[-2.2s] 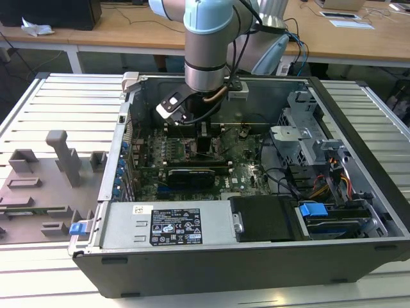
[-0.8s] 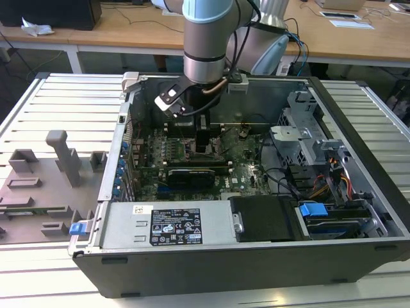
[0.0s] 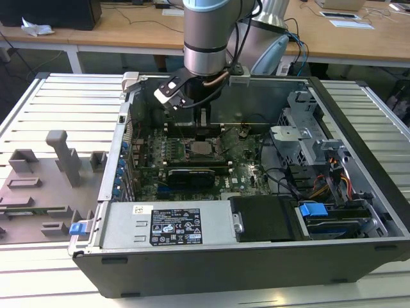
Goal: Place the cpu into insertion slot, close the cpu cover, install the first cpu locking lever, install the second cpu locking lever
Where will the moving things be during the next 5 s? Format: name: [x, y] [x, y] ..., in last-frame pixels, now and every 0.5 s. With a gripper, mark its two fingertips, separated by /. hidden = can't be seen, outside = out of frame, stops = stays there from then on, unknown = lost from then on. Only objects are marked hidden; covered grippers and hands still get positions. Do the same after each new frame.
gripper: [201, 141]/[200, 140] [201, 140]/[201, 139] [201, 140]/[201, 140] [201, 140]/[201, 140] [202, 136]/[202, 136] [202, 133]/[202, 133] [202, 132]/[202, 131] [202, 131]/[202, 130] stops

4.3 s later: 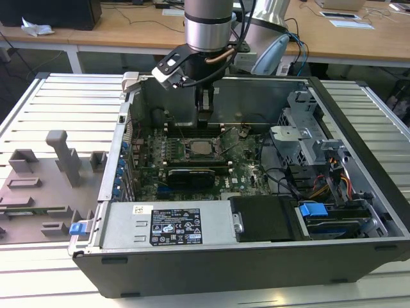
gripper: [202, 128]/[202, 128] [202, 128]/[202, 128] [202, 128]/[202, 128] [202, 128]/[202, 128] [206, 128]/[206, 128] [211, 128]/[211, 128] [217, 128]/[217, 128] [223, 128]/[223, 127] [228, 128]/[228, 127] [237, 128]/[237, 127] [244, 128]/[244, 127]

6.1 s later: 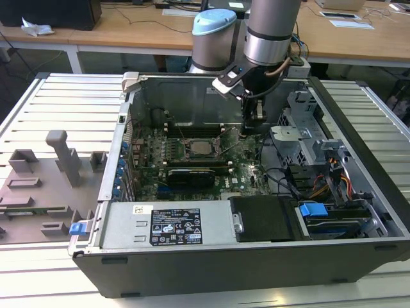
metal cpu cover: [227, 141] [225, 140] [223, 139] [221, 138] [218, 137] [211, 141] [202, 146] stops
gripper: [246, 133]/[246, 133] [245, 138]/[245, 138] [241, 138]/[241, 138] [236, 137]/[236, 137] [233, 135]/[233, 135] [226, 135]/[226, 135] [220, 135]/[220, 135] [217, 135]/[217, 135] [215, 136]/[215, 135] [213, 136]/[213, 136] [211, 136]/[211, 136]

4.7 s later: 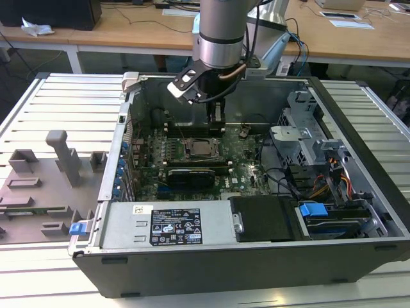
gripper: [212, 136]/[212, 136] [211, 137]/[211, 136] [202, 141]/[202, 141] [196, 145]/[196, 145] [191, 148]/[191, 148] [188, 148]/[188, 148] [187, 149]/[187, 149] [193, 150]/[193, 149] [206, 149]/[206, 149] [207, 145]/[207, 145] [208, 142]/[208, 142]

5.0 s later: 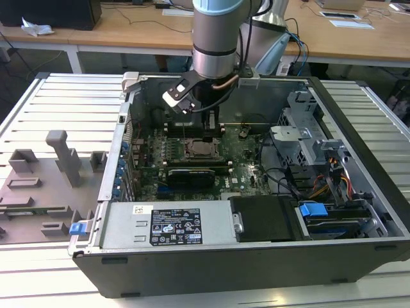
gripper: [208, 142]/[208, 142] [208, 139]/[208, 139] [208, 135]/[208, 135] [209, 129]/[209, 129] stops

